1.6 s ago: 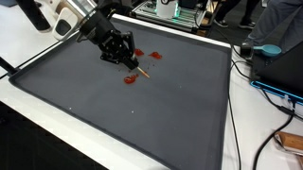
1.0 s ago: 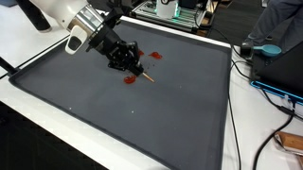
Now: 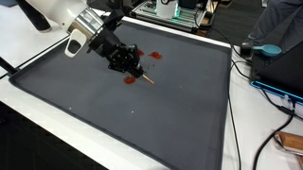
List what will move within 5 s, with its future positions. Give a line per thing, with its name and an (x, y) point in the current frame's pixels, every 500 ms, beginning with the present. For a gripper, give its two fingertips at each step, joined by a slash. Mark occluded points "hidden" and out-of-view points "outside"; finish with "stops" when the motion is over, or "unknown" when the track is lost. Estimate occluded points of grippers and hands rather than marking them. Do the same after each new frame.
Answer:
small wooden spatula: (148, 79) (138, 75) (129, 71) (120, 67) (116, 67) (111, 66) (109, 65) (111, 63) (115, 62) (118, 63) (121, 66)
gripper: (140, 75)/(142, 74) (133, 71)/(135, 70) (122, 63)/(125, 62) (112, 61)/(115, 61) (103, 58)/(106, 59) (104, 59)/(107, 59) (103, 58)/(106, 60) (106, 58)/(108, 60) (111, 57)/(113, 59) (113, 59)/(114, 61) (113, 62)/(115, 64)

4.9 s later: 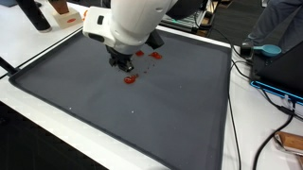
small wooden spatula: (121, 66) (121, 66) (121, 67) (120, 67) (115, 66) (110, 64) (109, 59) (110, 55) (110, 55) (111, 54) (113, 52)
gripper: (113, 61)/(115, 64) (114, 64)/(116, 66) (115, 64)/(117, 67) (112, 64)/(114, 66) (109, 62)/(111, 64) (106, 58)/(109, 60) (104, 52)/(107, 54) (105, 46)/(109, 47) (105, 46)/(108, 47) (104, 46)/(107, 47) (106, 45)/(109, 45)

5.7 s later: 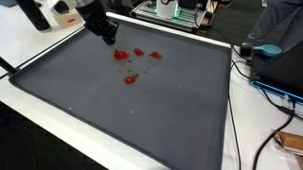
small wooden spatula: (116, 48) (117, 51) (118, 52) (118, 52) (114, 46) (109, 37) (107, 32) (111, 34) (120, 41) (131, 50) (137, 56)
gripper: (110, 42)/(113, 43) (111, 47)/(114, 47) (113, 49)/(116, 49) (113, 48)/(116, 49) (107, 41)/(110, 41) (102, 28)/(105, 29) (100, 22)/(103, 23) (101, 23)/(104, 23) (114, 35)/(117, 35) (125, 47)/(127, 46) (131, 52)/(133, 51)

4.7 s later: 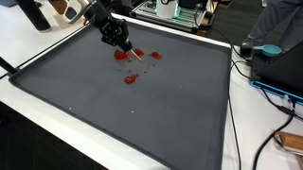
small wooden spatula: (135, 55) (138, 57) (140, 59) (134, 55) (127, 51) (121, 48) (115, 41) (109, 35) (108, 36) (107, 40) (103, 43)
gripper: (129, 50)/(131, 49) (132, 54)/(134, 53) (133, 55)/(135, 54) (131, 55)/(132, 55) (123, 52)/(125, 52) (115, 42)/(117, 42) (105, 31)/(107, 32) (102, 26)/(104, 28) (104, 30)/(106, 32) (102, 35)/(104, 37) (99, 38)/(101, 40)

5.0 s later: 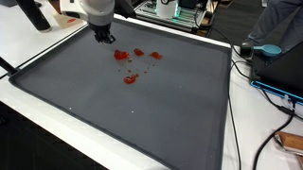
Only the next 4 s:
small wooden spatula: (103, 43) (103, 46) (103, 47) (105, 48) (106, 43) (105, 34) (109, 27) (113, 24) (113, 23)
gripper: (99, 38)/(101, 40) (99, 41)/(101, 43) (99, 42)/(101, 44) (101, 43)/(103, 45) (100, 36)/(102, 38) (98, 25)/(100, 26) (102, 18)/(105, 18) (106, 15)/(109, 15) (106, 15)/(109, 15)

